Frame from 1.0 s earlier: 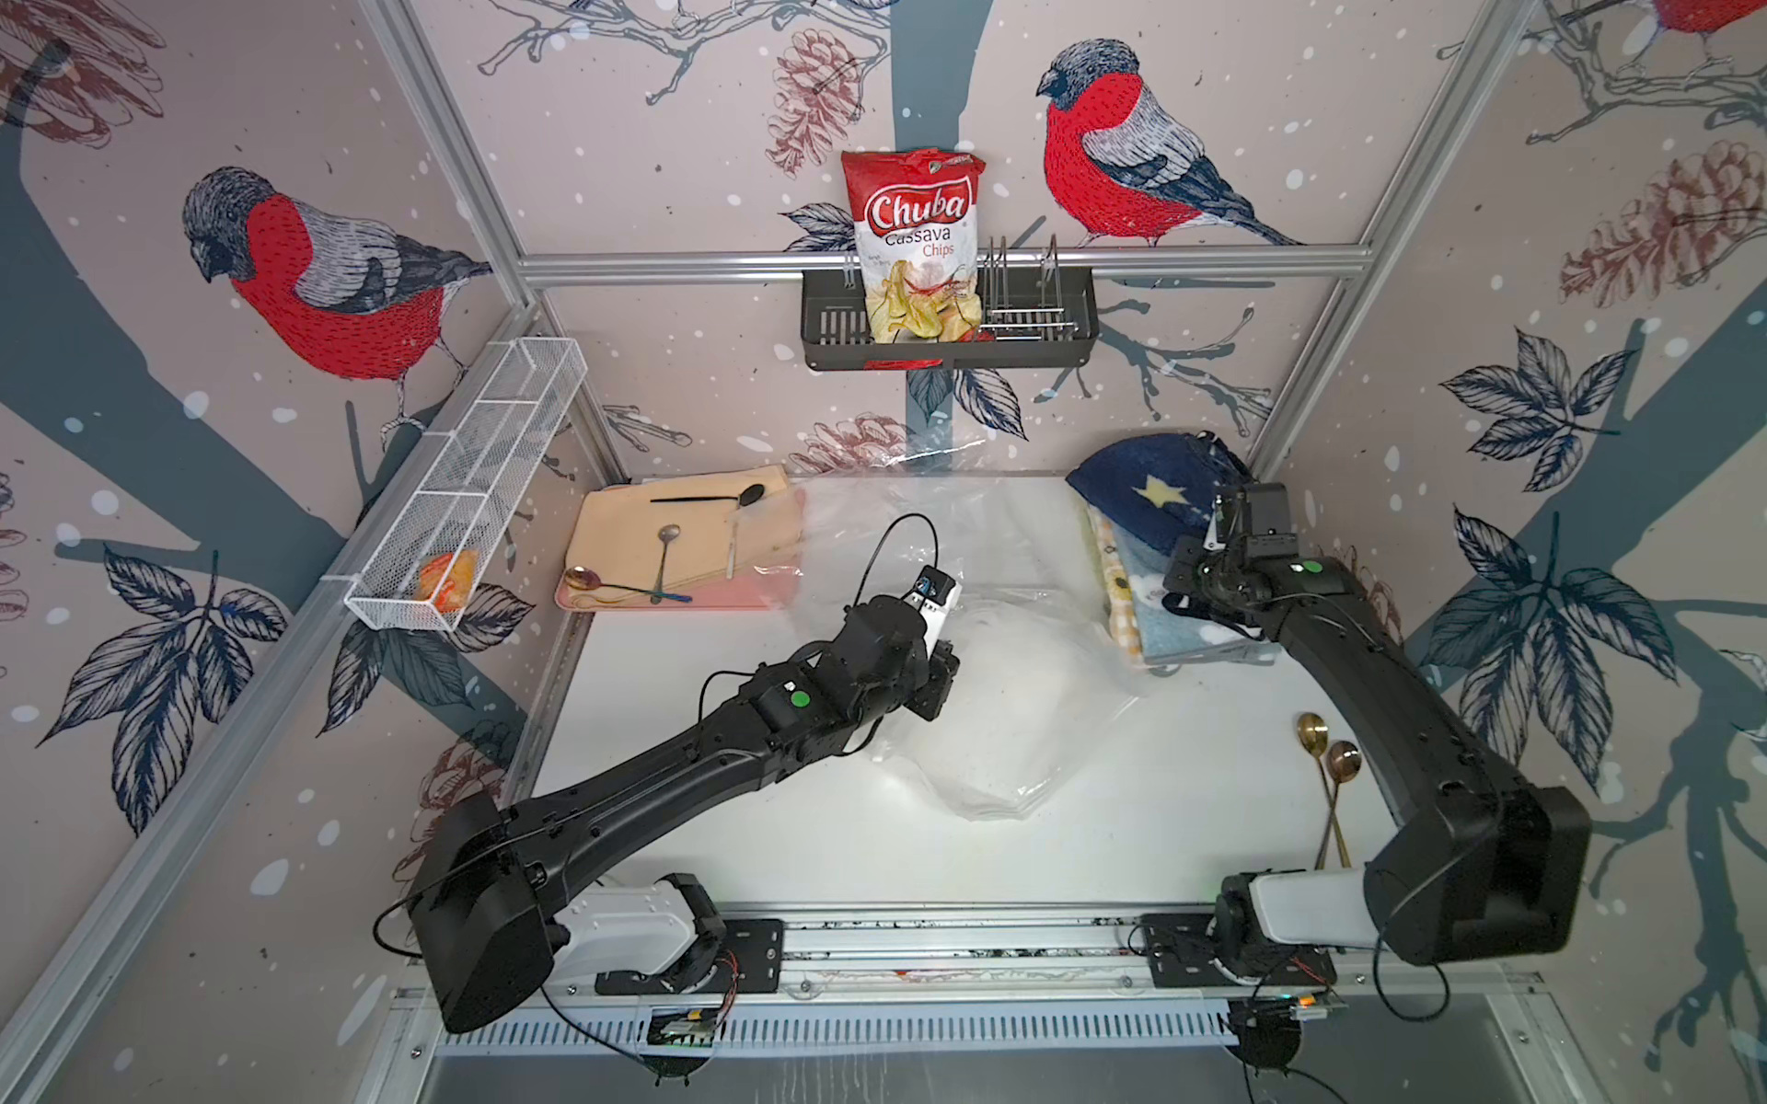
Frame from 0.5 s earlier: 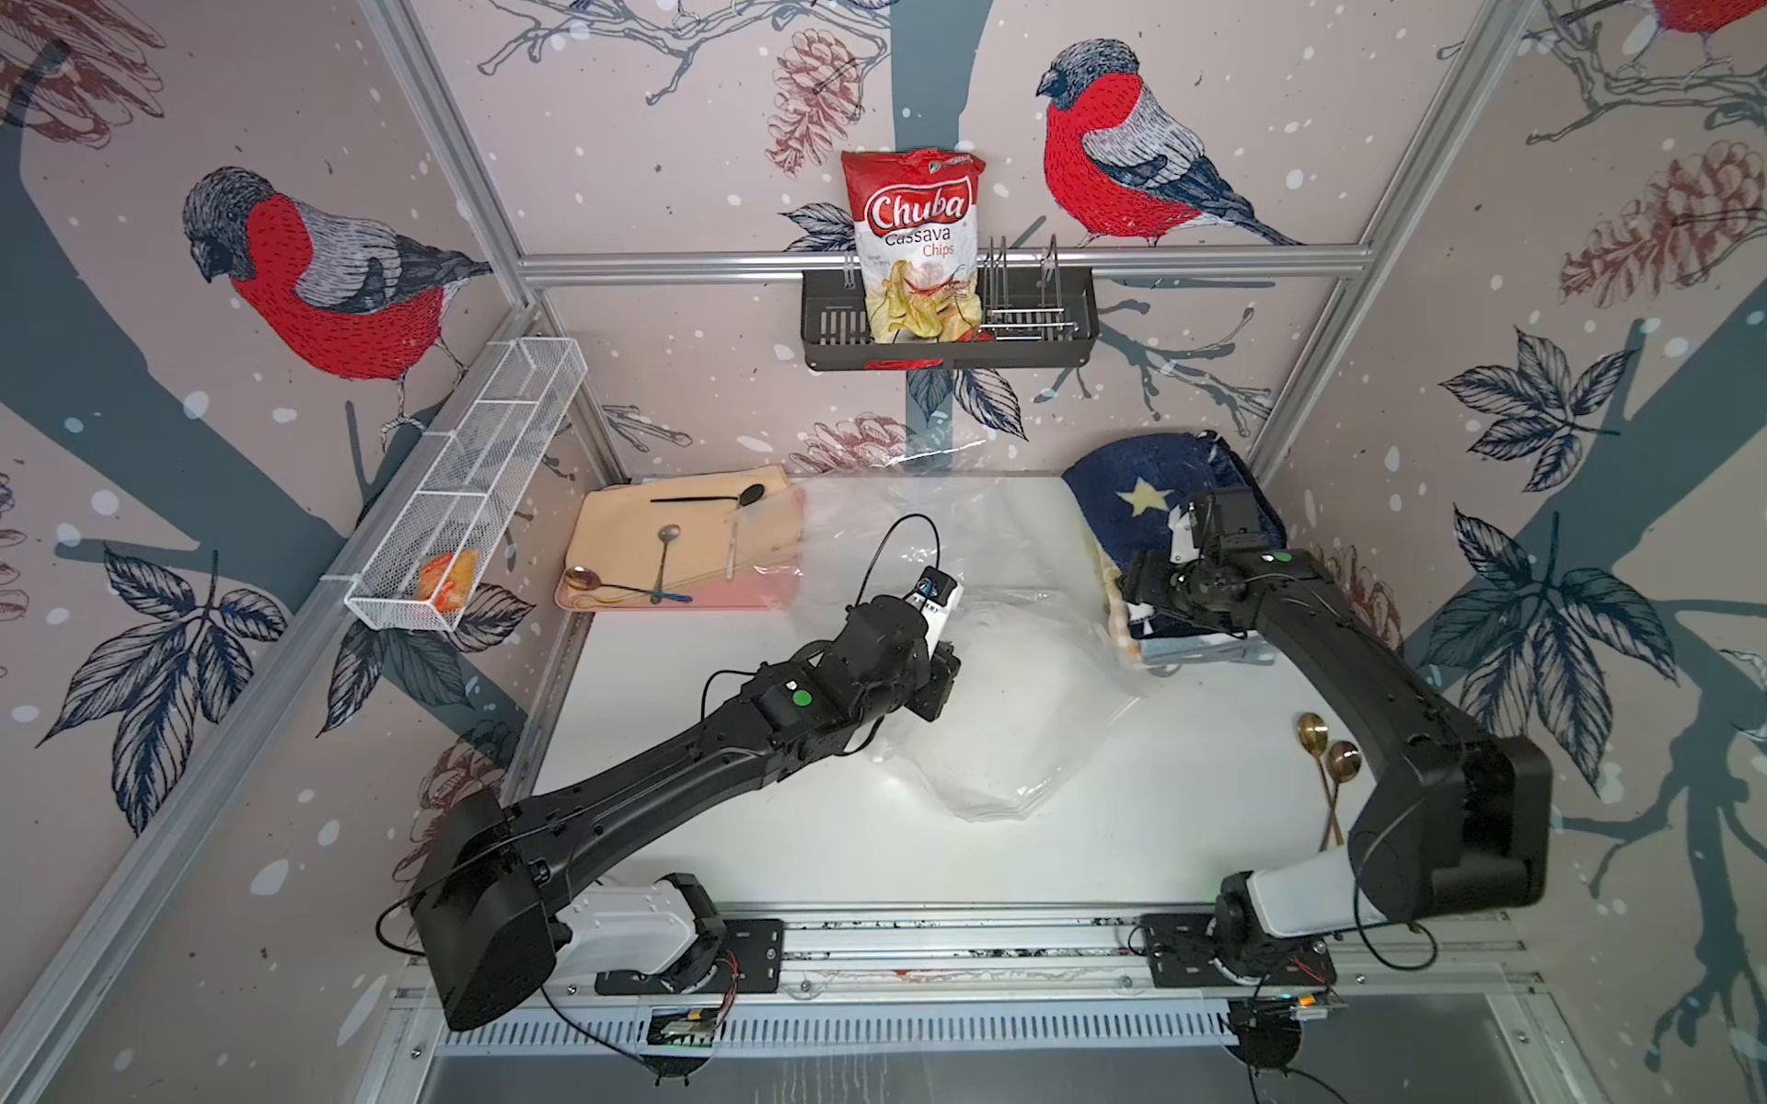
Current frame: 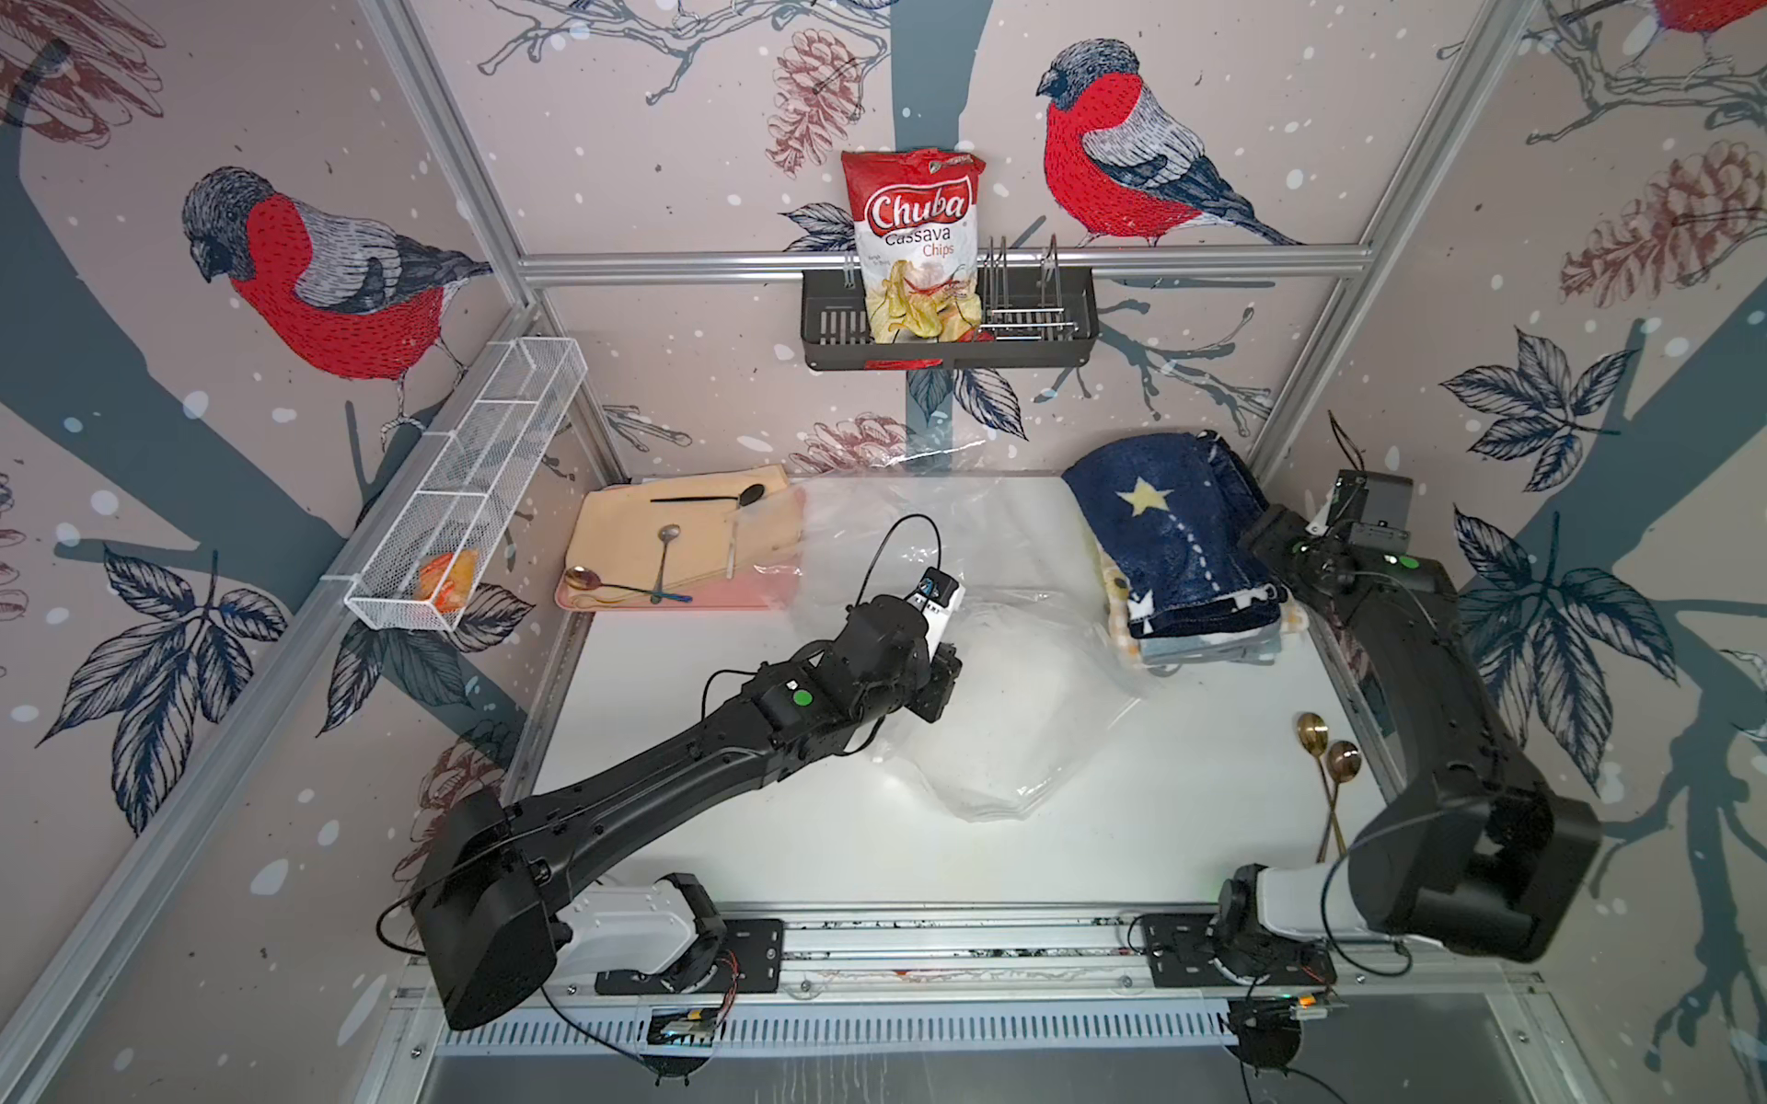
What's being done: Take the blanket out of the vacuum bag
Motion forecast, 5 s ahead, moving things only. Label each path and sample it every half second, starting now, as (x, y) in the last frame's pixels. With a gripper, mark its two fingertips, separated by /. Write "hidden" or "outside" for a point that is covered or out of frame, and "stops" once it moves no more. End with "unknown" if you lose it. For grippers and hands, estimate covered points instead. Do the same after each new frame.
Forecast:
robot's left gripper: (950, 651)/(952, 652) (951, 652)/(952, 652) (952, 652)/(953, 653) (952, 652)/(953, 653) (945, 646)/(984, 687) (847, 593)/(895, 611) (715, 561)/(792, 543) (660, 610)/(734, 581) (662, 662)/(731, 644) (659, 654)/(727, 633) (658, 626)/(729, 607)
robot's right gripper: (1247, 532)/(1290, 567) (1247, 565)/(1248, 566) (1278, 594)/(1292, 608) (1295, 558)/(1335, 601) (1276, 562)/(1316, 607) (1281, 561)/(1320, 609) (1117, 596)/(1186, 608) (1122, 618)/(1194, 624) (1143, 623)/(1214, 628) (1156, 650)/(1226, 656) (1174, 632)/(1245, 642)

